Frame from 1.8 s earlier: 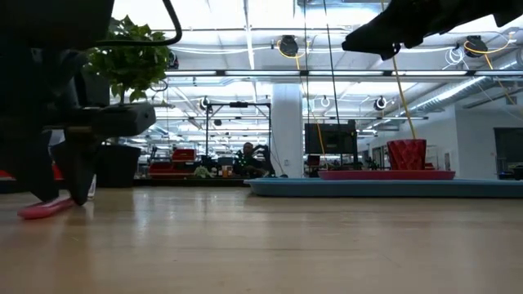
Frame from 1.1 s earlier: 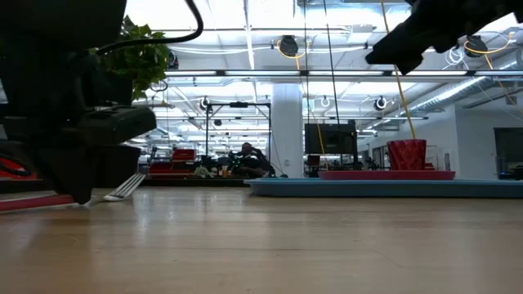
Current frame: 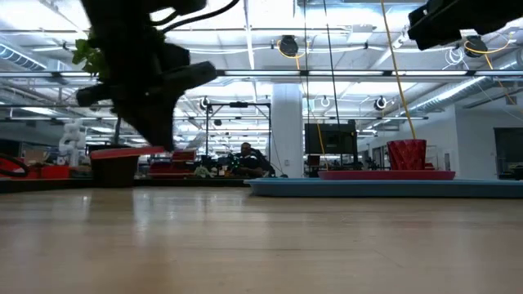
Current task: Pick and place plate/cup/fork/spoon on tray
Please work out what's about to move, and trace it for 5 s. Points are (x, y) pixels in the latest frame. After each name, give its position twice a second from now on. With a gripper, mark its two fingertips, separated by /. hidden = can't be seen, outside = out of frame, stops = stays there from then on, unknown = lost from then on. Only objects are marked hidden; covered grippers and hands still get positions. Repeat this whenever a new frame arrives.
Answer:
fork with red handle: (146, 149) (224, 128) (262, 105) (296, 117) (302, 139) (301, 163) (301, 171) (301, 176) (302, 180) stops
robot's left gripper: (167, 151)/(171, 150) (243, 126)/(246, 124) (269, 102)/(272, 100) (300, 109)/(304, 107) (299, 144)/(303, 142) (299, 161)/(302, 160) (304, 173)/(307, 171) (305, 181)/(310, 179) (300, 183)/(307, 180) (301, 183)/(307, 180) (304, 174)/(311, 171)
robot's right gripper: (426, 29)/(411, 37) (427, 16)/(413, 26) (428, 16)/(413, 22) (433, 0)/(417, 5) outside stops

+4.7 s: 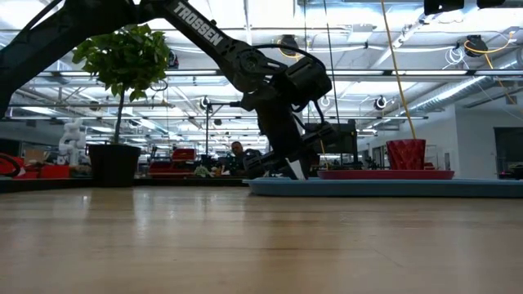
spoon with yellow handle: hidden hidden hidden hidden hidden hidden (521, 7) (506, 4) (457, 56) (400, 122) (349, 117)
robot's left gripper: (301, 183)/(307, 180) (309, 147)/(316, 144) (271, 70)/(276, 70) (242, 57)/(248, 57) (213, 72)/(218, 73) (206, 60)/(210, 60) (206, 59)/(210, 59) (206, 59)/(210, 60) (207, 58)/(210, 59) (217, 58)/(221, 58) (217, 61)/(222, 62)
robot's right gripper: outside outside (437, 41)/(426, 51) outside outside outside outside outside (468, 178)/(469, 178) (365, 122)/(365, 123) (312, 89)/(312, 89)

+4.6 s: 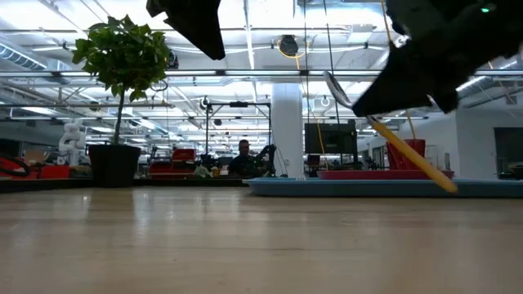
spoon with yellow handle: (388, 135) (340, 113) (300, 93) (297, 86) (295, 82) (294, 82) (293, 82) (297, 73) (301, 61) (314, 62) (330, 60)
robot's left gripper: (218, 59)/(222, 59) (217, 61)/(223, 62) (239, 99)/(250, 104) (283, 98)/(300, 92) (282, 108)/(303, 101) (304, 102)/(310, 100) (301, 115)/(303, 115) (313, 91)/(315, 90) (314, 91)/(315, 89) (307, 97)/(314, 90) (297, 46)/(310, 36)
robot's right gripper: (352, 115)/(352, 115) (305, 84)/(306, 85) (286, 89)/(286, 90) (286, 67)/(287, 67) (287, 62)/(287, 63) (286, 63)/(286, 64) (288, 74)/(288, 75) (300, 76)/(301, 83) (298, 69)/(298, 70) (312, 76)/(312, 77) (330, 74)/(331, 74)

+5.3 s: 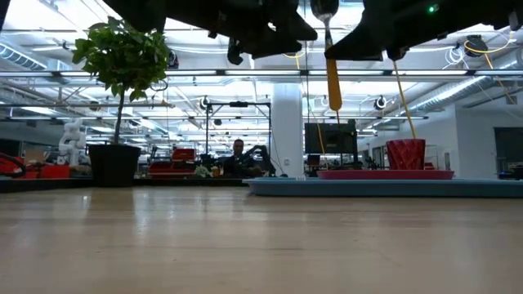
robot's left gripper: (302, 44)/(316, 35) (301, 28)/(316, 19) (323, 39)/(333, 36) (325, 44)/(332, 42) (319, 44)/(327, 44) (318, 32)/(326, 31) (319, 38)/(327, 36) (321, 40)/(329, 38) (325, 39)/(327, 38) (333, 34)/(333, 34) (334, 25)/(334, 25)
robot's right gripper: (328, 60)/(329, 60) (324, 58)/(326, 58) (326, 63)/(327, 62) (327, 62)/(328, 62) (327, 62)/(328, 61) (325, 66)/(326, 65) (325, 65)/(326, 64) (328, 66)/(329, 65) (328, 66)/(330, 65) (326, 67)/(332, 63) (332, 50)/(342, 44)

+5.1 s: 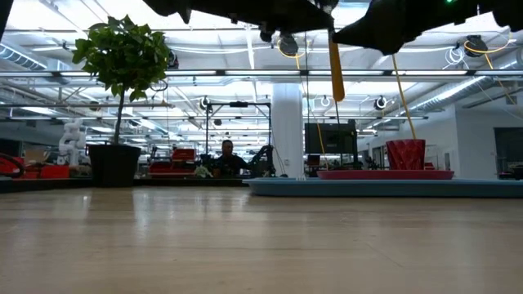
spoon with yellow handle: (333, 42) (341, 33) (346, 24) (352, 19) (350, 23) (348, 23) (351, 17) (361, 10) (364, 5) stops
robot's left gripper: (334, 19)/(334, 19) (335, 2)/(335, 2) outside outside outside outside (325, 33)/(324, 27) (325, 16)/(329, 7) outside outside outside
robot's right gripper: (334, 44)/(345, 39) (334, 67)/(330, 74) (342, 23)/(318, 52) (369, 17)/(330, 48) (351, 32)/(338, 42) (340, 34)/(331, 41) (337, 36)/(332, 42) (351, 28)/(348, 31) (352, 14)/(350, 16) (346, 4)/(344, 6) outside/(344, 2)

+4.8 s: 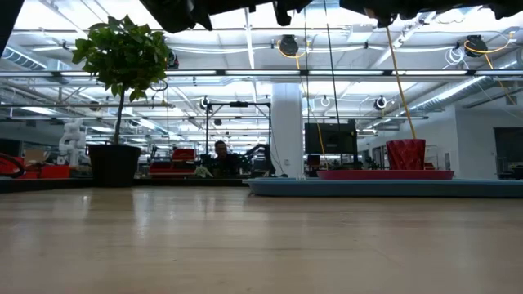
spoon with yellow handle: (362, 2) (362, 2) (362, 2) (360, 2) (360, 2) (360, 2) (355, 4) (310, 29) (284, 58) (278, 86) (285, 119)
robot's left gripper: outside outside outside outside outside outside outside (311, 17)/(314, 14) (282, 37)/(286, 35) (281, 84)/(285, 82) (289, 118)/(293, 117)
robot's right gripper: outside/(344, 3) outside/(344, 2) outside/(344, 1) outside outside outside (362, 16)/(353, 29) (401, 79)/(385, 83) (401, 66)/(381, 69) (384, 36)/(367, 40) (360, 46)/(343, 49)

